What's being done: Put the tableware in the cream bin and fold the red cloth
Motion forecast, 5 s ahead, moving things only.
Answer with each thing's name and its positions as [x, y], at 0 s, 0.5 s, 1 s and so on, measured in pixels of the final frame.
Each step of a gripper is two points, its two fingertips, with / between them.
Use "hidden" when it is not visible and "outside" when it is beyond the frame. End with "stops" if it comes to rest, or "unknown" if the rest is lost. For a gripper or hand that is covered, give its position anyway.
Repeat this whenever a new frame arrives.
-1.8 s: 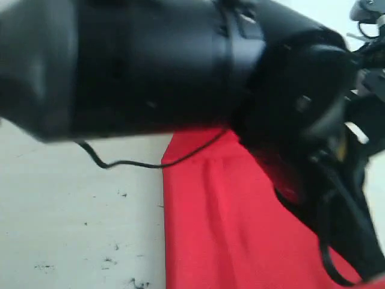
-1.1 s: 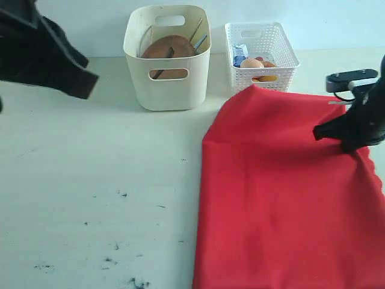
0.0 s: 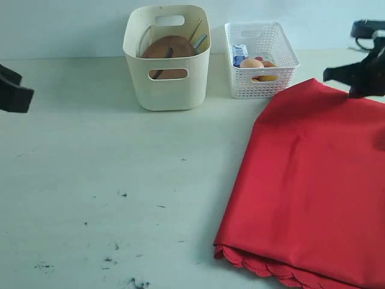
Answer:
red cloth: [322, 187] [322, 187] [345, 175] [355, 166] [352, 141] [351, 131] [352, 120] [353, 105] [354, 103] [361, 103] [367, 102]
right gripper: [325, 72]/[324, 79] [291, 110]/[292, 117] [362, 108]/[362, 116] [381, 75]/[380, 81] [358, 72]/[356, 78] [366, 80]/[363, 87] [374, 86]/[371, 93] [369, 76]/[366, 82] [334, 55]/[332, 61] [345, 62]/[342, 68] [355, 68]/[353, 74]

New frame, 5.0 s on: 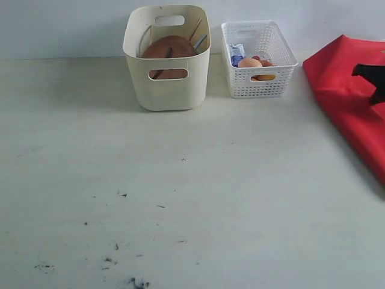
red cloth: [367, 102] [360, 101] [353, 100] [345, 99] stops
right gripper: [355, 68]/[353, 74] [349, 51]/[346, 58] [342, 34]/[340, 42] [336, 17]/[333, 26] stops

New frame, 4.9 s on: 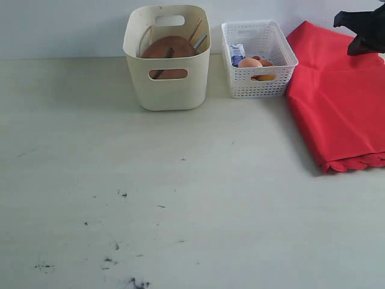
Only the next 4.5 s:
right gripper: [336, 17]/[334, 26] [328, 9]/[325, 18] [315, 1]/[313, 5] [347, 72]/[344, 79] [381, 165]/[378, 176] outside outside outside outside outside

